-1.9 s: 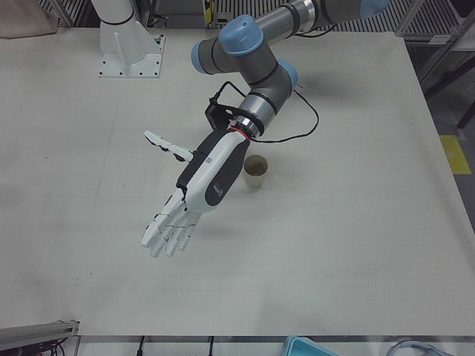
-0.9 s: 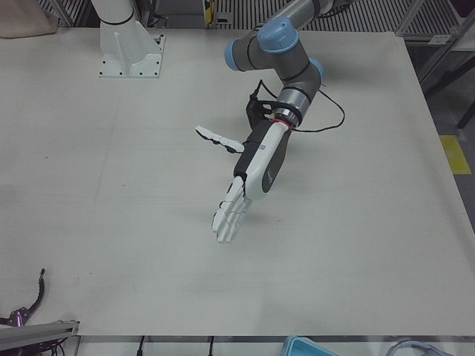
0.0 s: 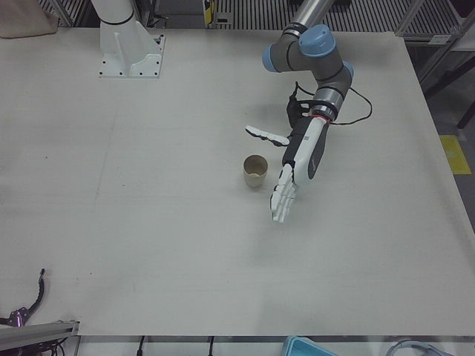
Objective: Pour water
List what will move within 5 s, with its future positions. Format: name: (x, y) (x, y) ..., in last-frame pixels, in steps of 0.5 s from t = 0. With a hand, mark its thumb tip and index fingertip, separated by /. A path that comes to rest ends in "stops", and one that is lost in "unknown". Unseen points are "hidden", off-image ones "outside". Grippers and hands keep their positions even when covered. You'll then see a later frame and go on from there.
right robot hand: (246, 128)/(273, 208) (270, 124)/(295, 193) (288, 122)/(311, 182) (279, 131)/(297, 190) (269, 140)/(284, 197) (262, 145)/(273, 201) (259, 146)/(266, 201) (255, 148)/(259, 202) (253, 147)/(253, 198) (251, 151)/(251, 190) (249, 155)/(249, 181)

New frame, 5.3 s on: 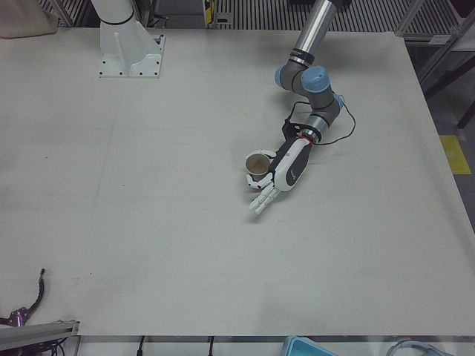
beige cup: (258, 168) (254, 166) (250, 163) (252, 161) (256, 160) (262, 160) (270, 160) (277, 160) (280, 159) (283, 157) (288, 155)
right robot hand: (247, 157)/(248, 176) (243, 155)/(244, 174) (238, 152)/(240, 172) (239, 150)/(242, 171) (241, 149)/(246, 170) (247, 149)/(253, 170) (255, 149)/(262, 171) (262, 150)/(269, 171) (265, 148)/(273, 170) (268, 147)/(276, 168) (272, 145)/(281, 166)

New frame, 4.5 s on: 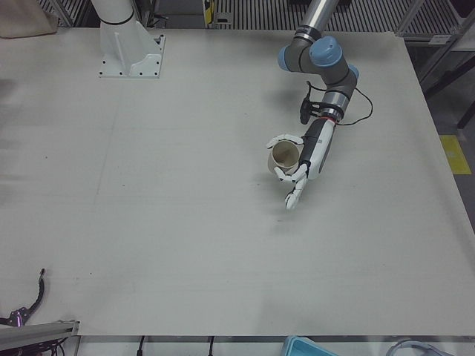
beige cup: (284, 157) (288, 155) (293, 153) (293, 153) (264, 155) (227, 159) (191, 162) (131, 153) (85, 131) (73, 124) (70, 122)
right robot hand: (268, 147)/(276, 168) (273, 144)/(281, 166) (277, 142)/(286, 163) (278, 142)/(286, 163) (249, 143)/(255, 166) (213, 145)/(216, 169) (178, 147)/(177, 172) (121, 136)/(114, 161) (81, 115)/(66, 138) (71, 109)/(55, 130) (69, 106)/(52, 126)

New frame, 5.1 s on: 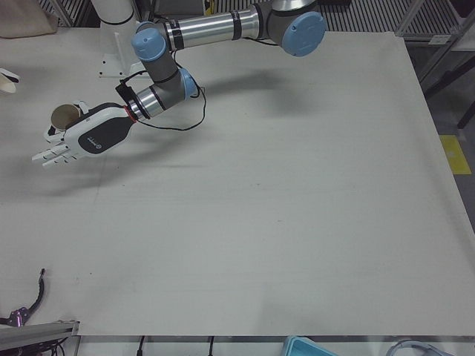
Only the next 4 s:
beige cup: (69, 121) (72, 129) (76, 137) (97, 149) (124, 162) (158, 175) (212, 186) (238, 191) (248, 191)
right robot hand: (68, 105)/(51, 125) (69, 113)/(54, 135) (70, 121)/(56, 144) (89, 133)/(78, 157) (114, 146)/(107, 171) (146, 159)/(143, 185) (199, 173)/(201, 196) (228, 172)/(233, 210) (242, 163)/(250, 226)

